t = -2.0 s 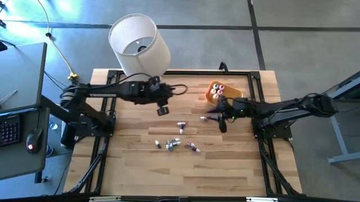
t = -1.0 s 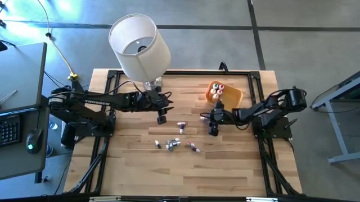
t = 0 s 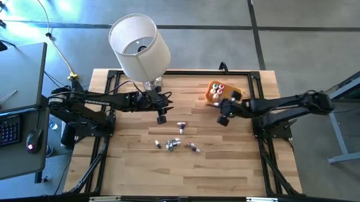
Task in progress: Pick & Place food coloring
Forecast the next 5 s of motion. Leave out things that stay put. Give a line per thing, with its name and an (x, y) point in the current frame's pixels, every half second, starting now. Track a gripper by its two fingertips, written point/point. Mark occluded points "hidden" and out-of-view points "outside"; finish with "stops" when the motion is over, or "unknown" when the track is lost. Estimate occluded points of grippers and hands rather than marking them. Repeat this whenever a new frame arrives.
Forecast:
small food coloring bottle: (196, 149) (196, 149) (196, 149) (196, 149) (196, 149) (195, 148) (195, 147) (204, 136) (228, 108) hidden hidden
robot's right gripper: (218, 107)/(219, 105) (226, 105)/(228, 102) (199, 126)/(200, 121) (192, 149)/(192, 144) (197, 152)/(198, 147) (197, 151)/(198, 146) (195, 148)/(196, 144) (195, 145)/(196, 143) (228, 109)/(230, 107) (234, 97)/(237, 96) (230, 100)/(233, 98)

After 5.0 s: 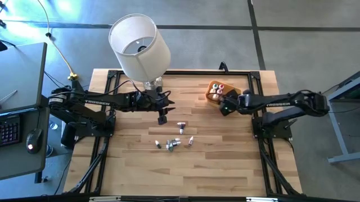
robot's right gripper: (230, 100)/(233, 98) (226, 96)/(228, 94) (223, 98)/(227, 95) (201, 117)/(203, 112) (195, 136)/(196, 130) (191, 147)/(189, 141) (190, 148)/(189, 142) (186, 155)/(184, 149) (186, 153)/(185, 149) (190, 144)/(188, 140) (192, 144)/(190, 139)

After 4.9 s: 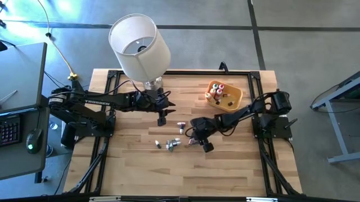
small food coloring bottle: (231, 103) (231, 103) (231, 103) (231, 103) hidden hidden hidden hidden (226, 110) (226, 110) hidden
small red food coloring bottle: (191, 142) (191, 141) (191, 140) hidden hidden hidden hidden hidden (221, 109) (222, 109) hidden
robot's left gripper: (175, 105)/(176, 110) (175, 105)/(176, 110) (175, 105)/(176, 110) (175, 105)/(176, 110) (175, 105)/(176, 110) (176, 105)/(176, 109) (176, 102)/(177, 107) (176, 102)/(177, 107) (176, 102)/(177, 107) (176, 102)/(177, 107) (177, 112)/(177, 117)
robot's right gripper: (192, 144)/(190, 139) (192, 143)/(190, 139) (190, 142)/(188, 139) (196, 128)/(196, 125) (222, 101)/(224, 99) (221, 99)/(224, 96) (216, 102)/(217, 100) (213, 104)/(213, 103) (209, 101)/(209, 101) (212, 99)/(212, 99) (210, 108)/(210, 108)

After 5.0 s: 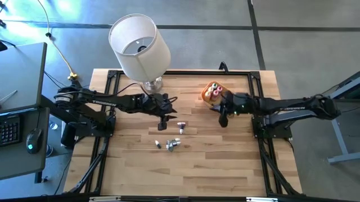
small purple food coloring bottle: (181, 124) (181, 124) (181, 124) (181, 124) (181, 124) (181, 125) (200, 114) (219, 106) (220, 100) stops
robot's left gripper: (177, 112)/(177, 117) (182, 119)/(182, 125) (183, 120)/(183, 126) (183, 121)/(182, 127) (183, 122)/(182, 128) (183, 123)/(183, 126) (201, 113)/(201, 116) (221, 105)/(222, 108) (221, 97)/(222, 100) (222, 98)/(223, 104) (211, 93)/(211, 100)
robot's right gripper: (210, 108)/(210, 108) (210, 113)/(210, 113) (211, 111)/(211, 111) (211, 111)/(211, 110) (211, 111)/(211, 111) (211, 110)/(211, 110) (215, 112)/(215, 112) (229, 112)/(229, 112) (232, 116)/(232, 116) (228, 115)/(228, 115) (228, 114)/(228, 114)

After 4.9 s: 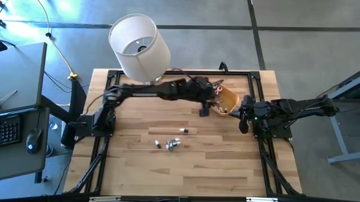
small black food coloring bottle: (158, 144) (158, 144) (158, 144) (158, 144) (158, 144) (158, 144) (158, 144) (158, 144) (159, 143) (163, 138) (172, 131)
robot's left gripper: (217, 95)/(217, 102) (178, 98)/(178, 104) (157, 105)/(158, 108) (163, 115)/(163, 118) (162, 116)/(162, 119) (161, 126)/(161, 129) (163, 133)/(160, 140) (163, 141)/(161, 148) (162, 143)/(159, 150) (162, 143)/(161, 148) (174, 128)/(174, 131)
robot's right gripper: (228, 114)/(228, 114) (225, 112)/(225, 112) (223, 113)/(223, 113) (220, 112)/(220, 112) (220, 109)/(220, 109) stops

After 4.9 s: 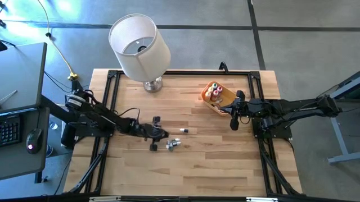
small black food coloring bottle: (166, 135) (194, 118) (217, 105) (218, 105) (220, 105) stops
robot's left gripper: (169, 134)/(169, 136) (199, 107)/(199, 110) (221, 104)/(221, 107) (223, 103)/(223, 105) (223, 99)/(223, 106) (204, 82)/(205, 89) (175, 101)/(175, 107) (170, 109)/(171, 116) (171, 113)/(172, 120) stops
robot's right gripper: (220, 108)/(220, 108) (220, 109)/(220, 109) (231, 117)/(231, 117) (229, 118)/(229, 118) (228, 118)/(228, 118) (223, 115)/(223, 115) (205, 115)/(205, 112) (191, 128)/(190, 123) (181, 134)/(181, 129) (183, 133)/(183, 129) (185, 129)/(186, 124)

